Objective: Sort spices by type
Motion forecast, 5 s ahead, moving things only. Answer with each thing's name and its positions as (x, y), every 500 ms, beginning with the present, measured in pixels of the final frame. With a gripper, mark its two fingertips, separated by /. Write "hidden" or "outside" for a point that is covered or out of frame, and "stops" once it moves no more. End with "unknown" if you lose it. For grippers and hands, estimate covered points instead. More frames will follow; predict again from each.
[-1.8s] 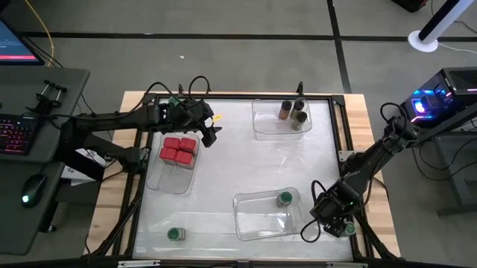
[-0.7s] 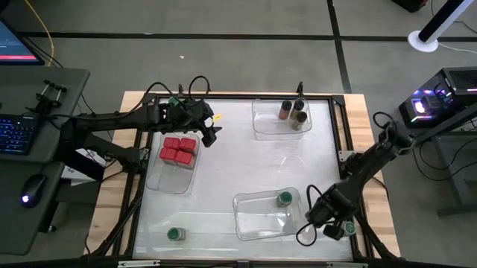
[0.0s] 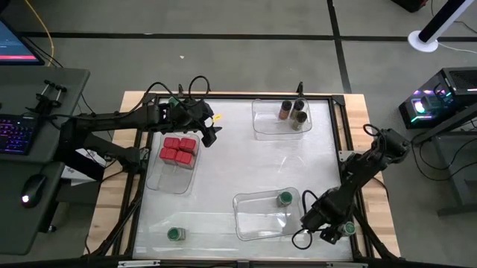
green-lidded spice jar: (347, 229) (347, 229) (337, 221) (311, 211) (295, 214) (286, 217) (285, 215) stops
robot's left gripper: (214, 115)/(221, 127) (214, 114)/(221, 127) (213, 113)/(221, 126) (213, 112)/(220, 125) (209, 116)/(215, 130) (209, 116)/(214, 130) (208, 116)/(214, 130) (208, 116)/(214, 130) (208, 116)/(214, 130) (211, 116)/(215, 131) (174, 96)/(188, 100)
robot's right gripper: (342, 236)/(349, 221) (344, 235)/(349, 224) (342, 224)/(344, 213) (305, 214)/(308, 204) (291, 217)/(300, 211) (284, 219)/(293, 214) (284, 217)/(293, 212) (281, 216)/(293, 209) (286, 208)/(299, 202) (276, 168)/(289, 164) (263, 140)/(271, 131)

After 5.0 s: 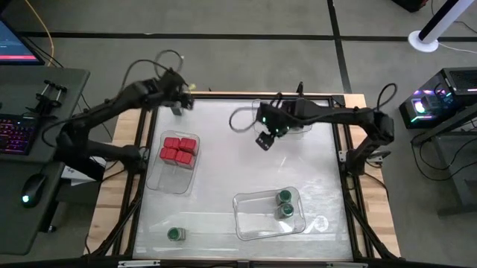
green-lidded spice jar: (176, 106) (176, 106) (176, 106) (176, 104) (195, 110) (231, 143) (248, 171) (249, 186) (250, 199) stops
robot's left gripper: (174, 96)/(188, 100) (167, 96)/(181, 99) (168, 100)/(181, 103) (172, 103)/(180, 105) (185, 95)/(191, 98) (231, 137)/(235, 144) (262, 175)/(261, 185) (250, 191)/(249, 200) (242, 194)/(242, 203) (244, 192)/(243, 204) (241, 182)/(239, 195)
robot's right gripper: (263, 140)/(271, 131) (257, 143)/(264, 136) (250, 146)/(258, 139) (250, 147)/(258, 140) (270, 130)/(278, 123) (282, 119)/(291, 111) (280, 132)/(289, 129) (280, 143)/(289, 139) (283, 144)/(292, 139) (276, 167)/(285, 159) (276, 191)/(282, 180)

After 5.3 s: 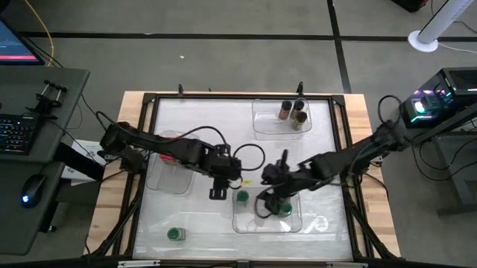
green-lidded spice jar: (242, 199) (242, 199) hidden hidden hidden hidden (274, 197) stops
green-lidded spice jar: (177, 234) (177, 234) (177, 234) (177, 234) (177, 234) (177, 234) (177, 234) (177, 234) (177, 234) (177, 234) (204, 217)
robot's left gripper: (232, 171)/(231, 182) (220, 172)/(220, 173) (222, 169)/(222, 169) (222, 169)/(222, 169) (222, 169)/(222, 169) (220, 172)/(220, 172) (190, 191)/(190, 192) (162, 240)/(161, 252) (171, 225)/(171, 242) (175, 223)/(176, 240) (180, 220)/(180, 230)
robot's right gripper: (258, 196)/(262, 184) (241, 195)/(241, 195) (241, 198)/(241, 198) (257, 198)/(257, 198) (271, 196)/(271, 196) (275, 191)/(275, 191) (271, 179)/(271, 179) (269, 173)/(270, 169) (269, 170)/(270, 164) stops

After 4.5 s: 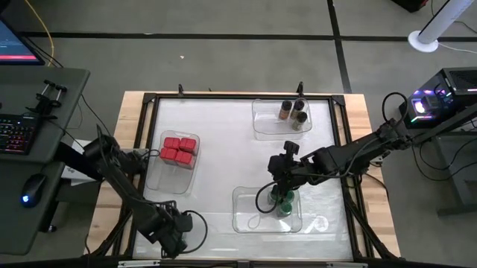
green-lidded spice jar: (177, 234) (204, 217) (232, 199) (256, 196) (261, 199) (263, 201) (261, 205) (260, 210) (264, 210) (265, 210) (262, 206)
robot's left gripper: (175, 223)/(176, 240) (180, 220)/(180, 230) (218, 181)/(216, 191) (261, 194)/(258, 203) (258, 194)/(255, 203) (254, 195)/(251, 204) (262, 190)/(259, 202) (254, 184)/(250, 195) (262, 200)/(255, 209) (264, 196)/(256, 207) (262, 194)/(254, 206)
robot's right gripper: (269, 170)/(271, 164) (270, 171)/(272, 165) (279, 179)/(282, 174) (287, 195)/(289, 190) (283, 195)/(286, 190) (279, 197)/(282, 191) (279, 198)/(282, 192) (279, 197)/(281, 192) (285, 213)/(287, 207) (280, 212)/(283, 207) (274, 208)/(277, 203)

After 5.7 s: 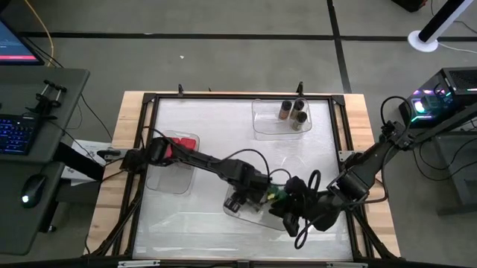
green-lidded spice jar: (258, 200) (255, 183) (244, 167) (245, 163) (245, 160) (245, 158) (246, 158) (250, 169) (257, 187) (263, 205) hidden
robot's left gripper: (248, 194)/(244, 200) (247, 173)/(244, 181) (238, 160)/(236, 168) (232, 152)/(233, 160) (234, 154)/(233, 163) (238, 151)/(237, 161) (239, 153)/(238, 163) (233, 152)/(232, 169) (219, 140)/(221, 161) (218, 149)/(223, 166) (218, 150)/(223, 167)
robot's right gripper: (270, 210)/(272, 205) (268, 196)/(269, 190) (263, 173)/(264, 166) (253, 171)/(258, 152) (251, 169)/(254, 149) (246, 170)/(249, 150) (244, 164)/(246, 151) (248, 169)/(251, 158) (260, 204)/(262, 193) (263, 208)/(267, 199) (273, 209)/(277, 200)

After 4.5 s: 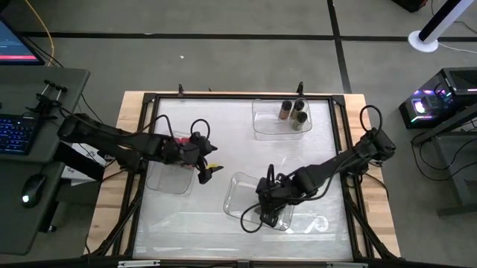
green-lidded spice jar: (263, 205) hidden hidden hidden hidden hidden (269, 208) (269, 208) (271, 211) (272, 213) (273, 215)
clear plastic tray: (259, 201) (259, 201) (259, 201) (259, 201) (259, 201) (259, 201) (259, 201) (260, 202) (261, 206) (263, 210) (265, 213)
robot's left gripper: (218, 149)/(223, 166) (218, 150)/(223, 167) (218, 150)/(223, 167) (218, 149)/(223, 167) (218, 150)/(222, 167) (218, 146)/(223, 163) (218, 151)/(221, 169) (198, 142)/(199, 161) (202, 146)/(201, 164) (202, 138)/(203, 157) (189, 119)/(190, 134)
robot's right gripper: (263, 208)/(267, 199) (273, 209)/(277, 200) (270, 208)/(272, 198) (270, 210)/(272, 200) (270, 213)/(273, 199) (262, 209)/(264, 193) (249, 167)/(249, 166) (242, 165)/(242, 165) (235, 172)/(235, 172) (235, 188)/(235, 188) (240, 178)/(240, 178)

